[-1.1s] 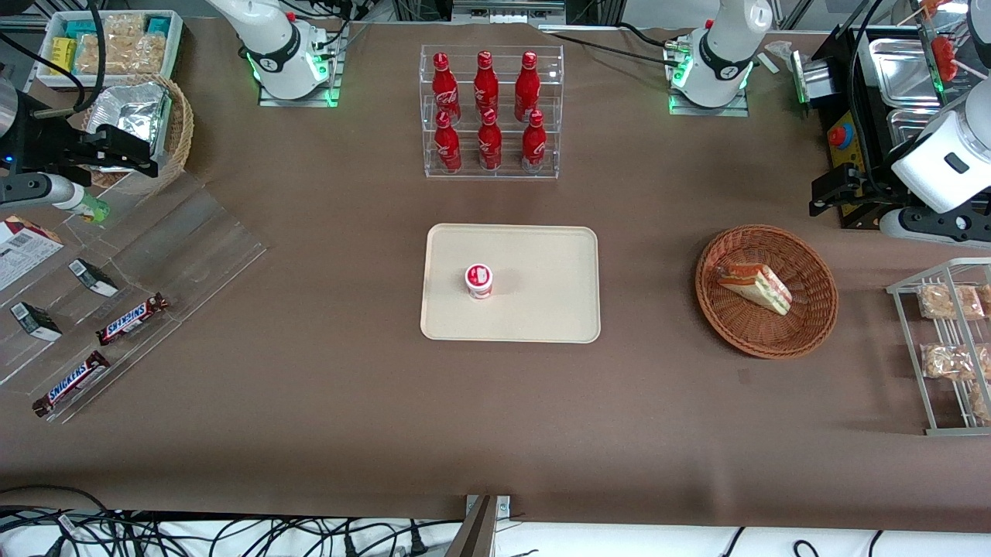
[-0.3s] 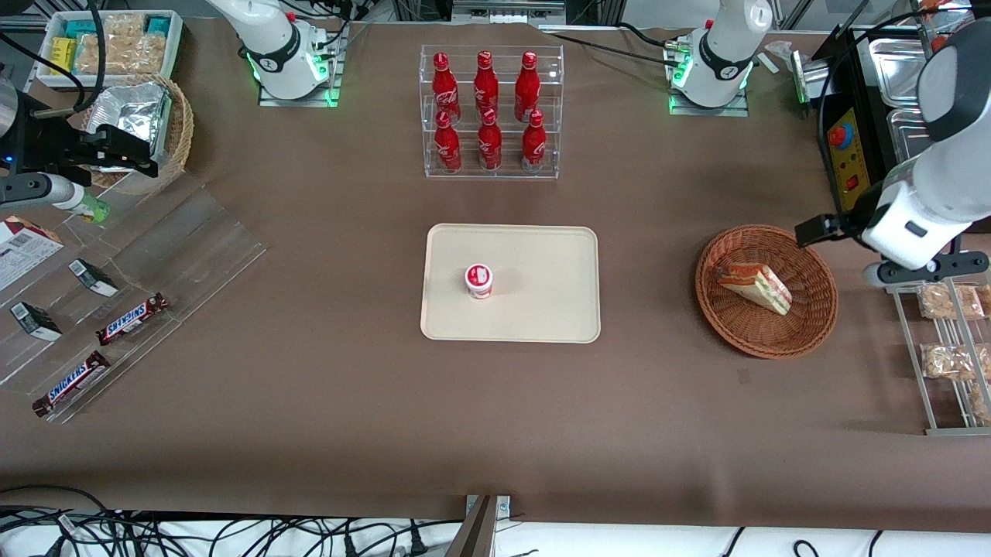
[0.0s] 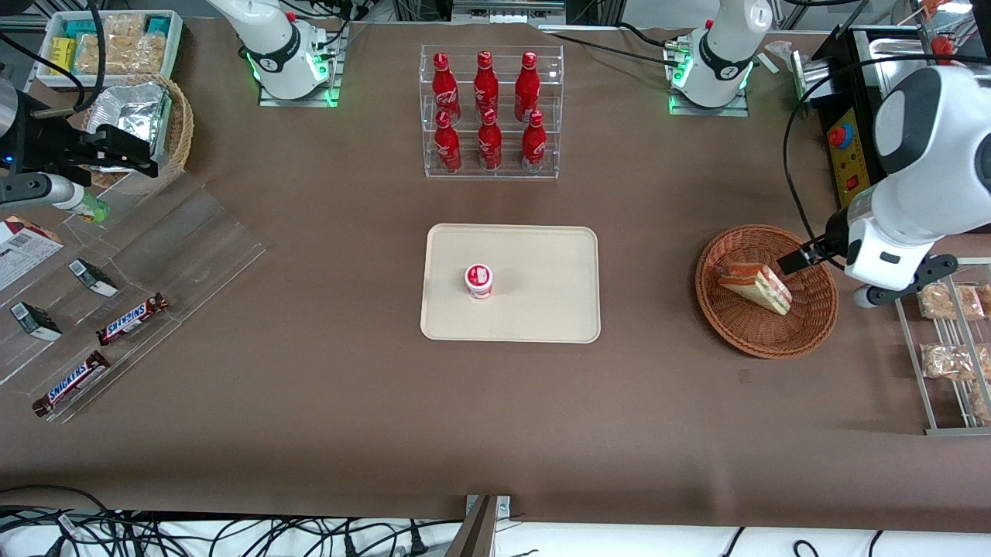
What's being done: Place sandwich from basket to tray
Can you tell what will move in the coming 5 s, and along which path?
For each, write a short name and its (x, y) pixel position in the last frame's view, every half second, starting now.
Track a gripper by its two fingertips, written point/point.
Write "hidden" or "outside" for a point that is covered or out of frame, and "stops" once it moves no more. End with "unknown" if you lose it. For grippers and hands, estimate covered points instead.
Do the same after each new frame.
wrapped triangular sandwich: (756, 286) (756, 286) (756, 286) (756, 286) (756, 286) (757, 289) (764, 291) (755, 276) (741, 260) (619, 257) (564, 271)
gripper: (784, 266)/(831, 244) (768, 285)/(801, 252) (759, 292)/(784, 259) (754, 297)/(776, 266) (750, 298)/(771, 267) (754, 291)/(762, 279) (759, 290)/(764, 283) (786, 273)/(792, 268) (738, 252)/(747, 250) (616, 237)/(625, 238) (561, 256)/(568, 257)

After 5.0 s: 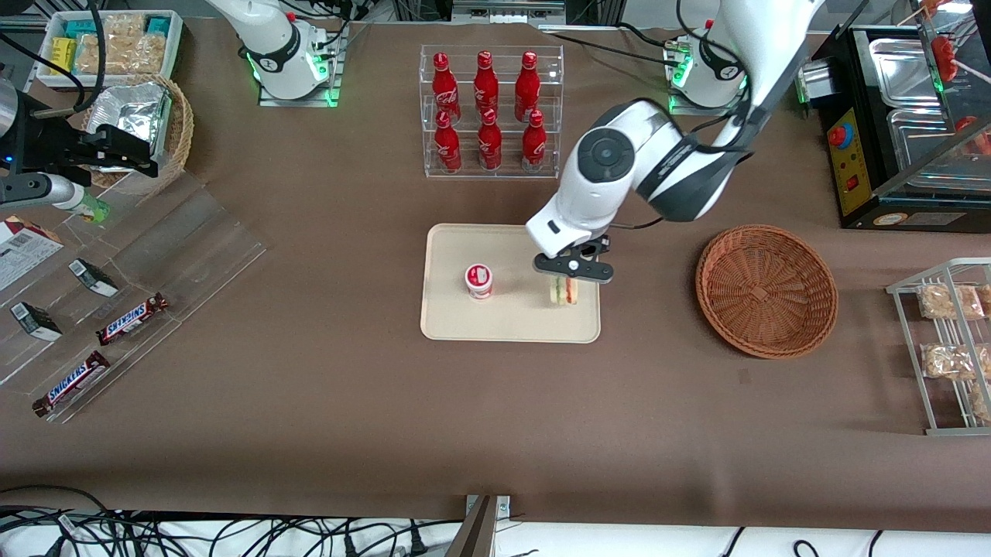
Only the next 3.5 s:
gripper: (560, 256)/(568, 258) (547, 266)/(554, 267) (544, 264)/(551, 265) (536, 264)/(556, 266) (541, 279)/(587, 275) (642, 271)/(695, 249) (719, 265)/(775, 245) (816, 229)/(879, 223)

